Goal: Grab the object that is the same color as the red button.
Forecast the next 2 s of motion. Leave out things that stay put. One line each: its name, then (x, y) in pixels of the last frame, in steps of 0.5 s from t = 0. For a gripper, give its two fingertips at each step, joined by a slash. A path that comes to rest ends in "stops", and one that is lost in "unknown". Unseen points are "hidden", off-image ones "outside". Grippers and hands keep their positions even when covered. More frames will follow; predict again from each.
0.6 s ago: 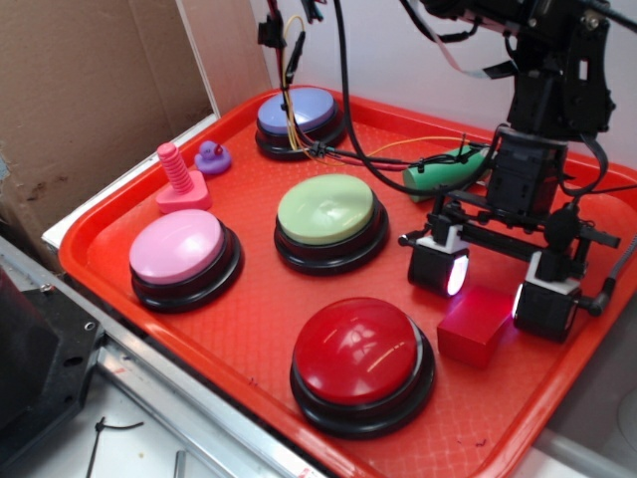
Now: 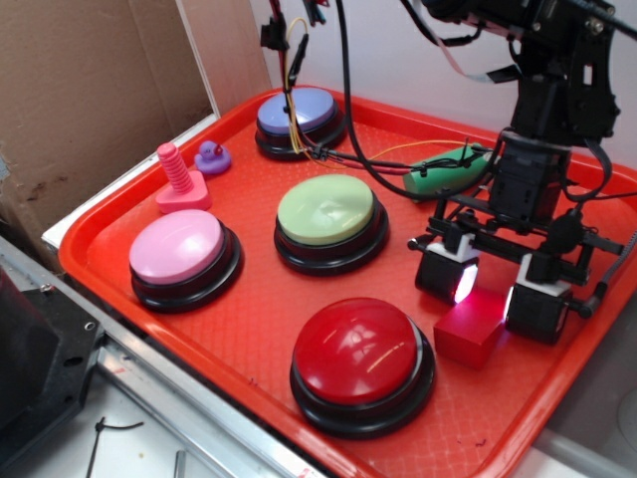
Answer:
red rectangular block: (471, 328) (478, 292) (497, 187) (492, 153) (472, 96)
robot's right gripper: (467, 335)/(534, 369) (466, 287)/(526, 316) (499, 137)/(560, 162) (485, 138)/(549, 160) (447, 68)/(529, 89)

